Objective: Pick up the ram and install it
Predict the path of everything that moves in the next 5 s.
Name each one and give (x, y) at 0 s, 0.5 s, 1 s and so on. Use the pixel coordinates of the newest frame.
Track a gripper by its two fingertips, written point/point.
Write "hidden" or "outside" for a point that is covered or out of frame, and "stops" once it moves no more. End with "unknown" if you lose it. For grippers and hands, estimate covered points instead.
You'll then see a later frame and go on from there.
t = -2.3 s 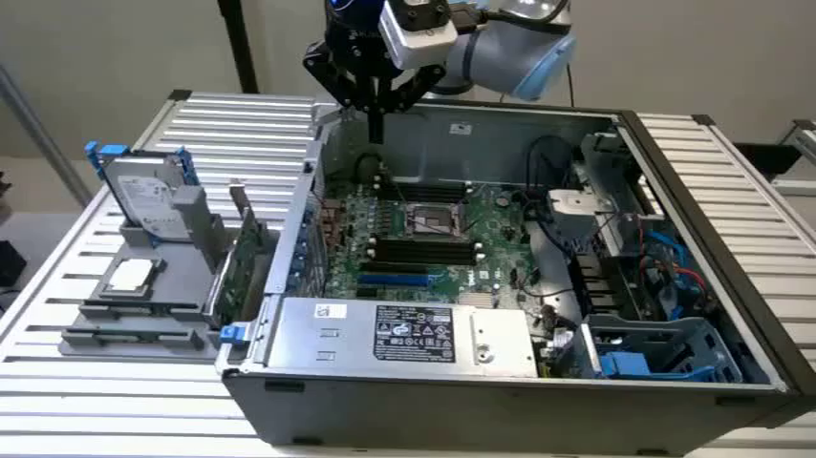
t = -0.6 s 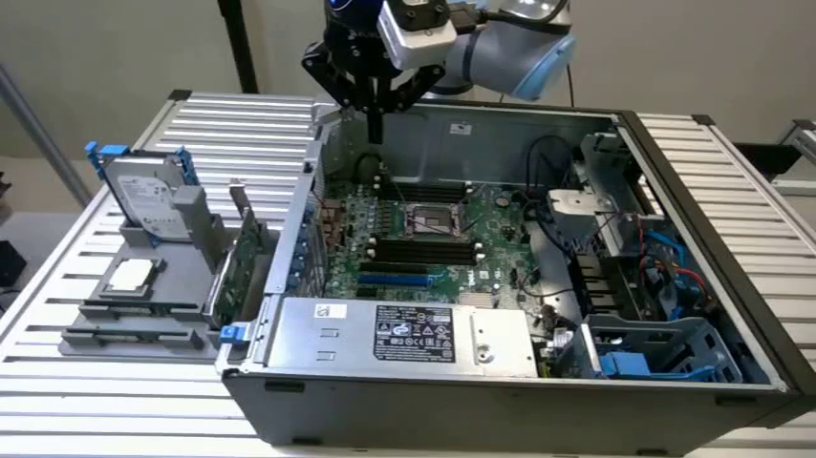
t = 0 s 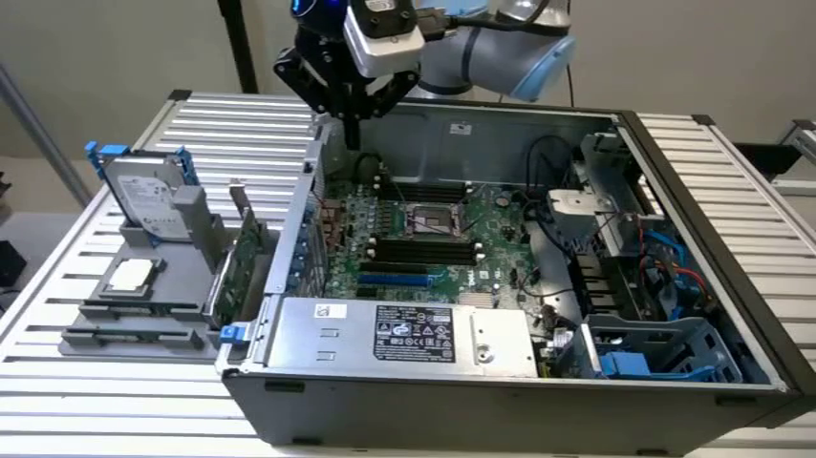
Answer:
gripper: (355, 143)/(355, 143) (332, 149)/(332, 149) (308, 155)/(308, 155) (287, 161)/(287, 161) (267, 167)/(267, 167) (248, 173)/(248, 173) (227, 179)/(227, 179) (207, 185)/(207, 185) (187, 191)/(187, 191) (167, 197)/(167, 197) (147, 203)/(147, 203)

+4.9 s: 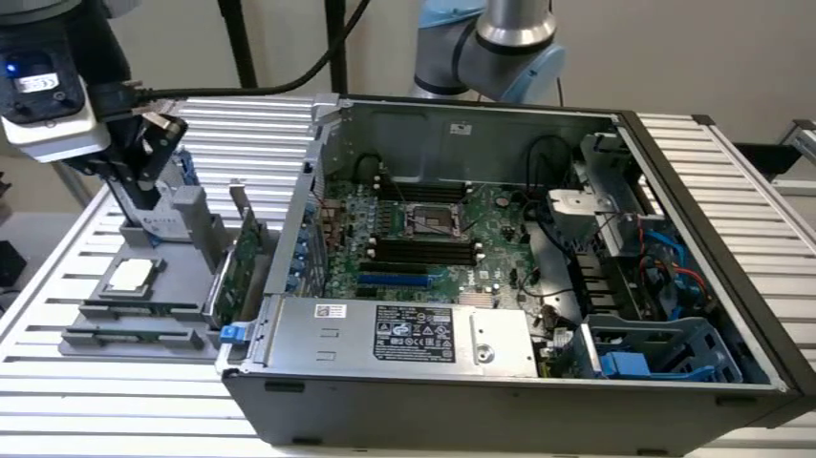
gripper: (151, 201)/(151, 201) (130, 207)/(130, 207) (109, 213)/(109, 213) (95, 218)/(95, 218) (89, 226)/(89, 226) (81, 238)/(81, 238) stops

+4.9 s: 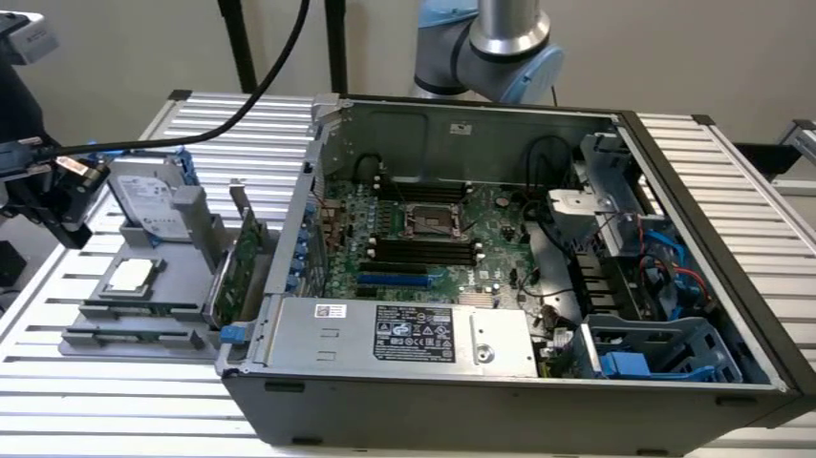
gripper: (80, 240)/(80, 240) (80, 241)/(80, 241) (81, 243)/(81, 243) (82, 245)/(82, 245) (83, 247)/(83, 247) (84, 249)/(84, 249) (85, 252)/(85, 252) (86, 254)/(86, 254) (87, 257)/(87, 257) stops

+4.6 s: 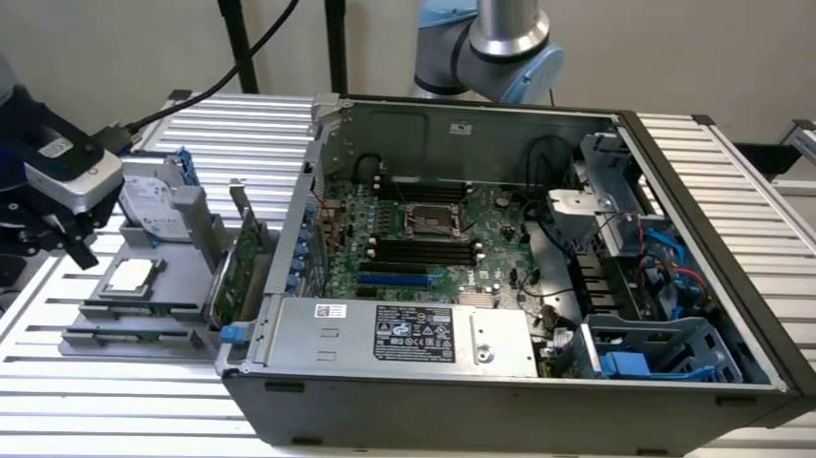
gripper: (88, 260)/(88, 260) (89, 263)/(89, 263) (90, 265)/(90, 265) (91, 268)/(91, 268) (93, 271)/(93, 271) (94, 274)/(94, 274) (95, 276)/(95, 276) (96, 279)/(96, 279) (98, 282)/(98, 282) (99, 285)/(99, 285) (99, 292)/(99, 292)

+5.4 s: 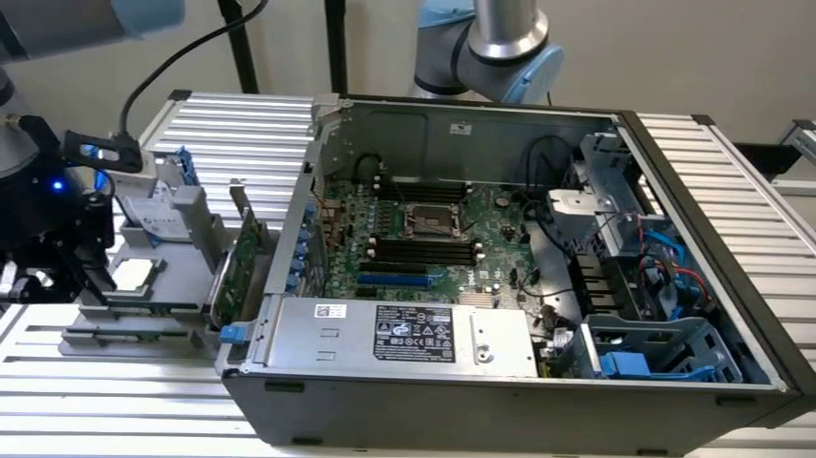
gripper: (116, 255)/(71, 324) (119, 260)/(75, 330) (122, 266)/(80, 335) (125, 272)/(84, 341) (128, 277)/(88, 346) (132, 282)/(94, 350) (135, 287)/(100, 355) (139, 291)/(106, 359) (143, 294)/(111, 361) (144, 296)/(112, 363) (141, 307)/(118, 357)

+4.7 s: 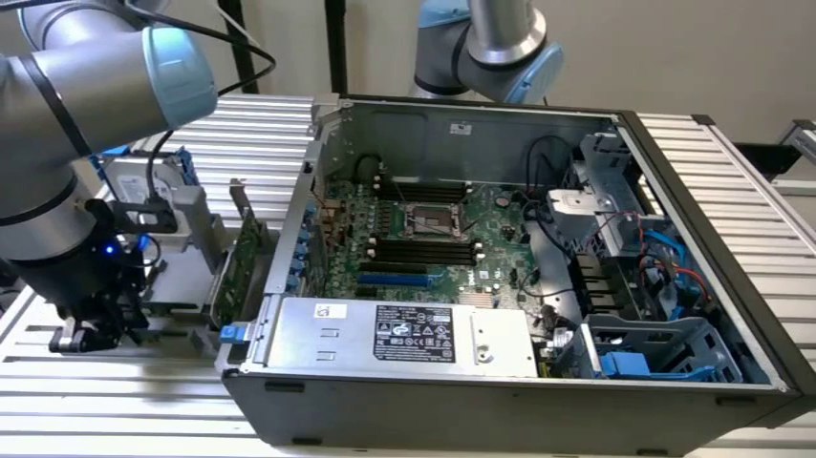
green RAM stick: (130, 336) (130, 336) (130, 336) (130, 336) (130, 336) (130, 336) (130, 336) (126, 331) (119, 323) (113, 315) (107, 309)
gripper: (144, 297)/(113, 364) (134, 335)/(134, 335) (134, 335)/(134, 335) (134, 335)/(134, 335) (134, 335)/(134, 335) (134, 335)/(134, 335) (134, 335)/(134, 335) (132, 334)/(132, 334) (127, 328)/(127, 328) (119, 318)/(119, 318) (110, 306)/(110, 306)

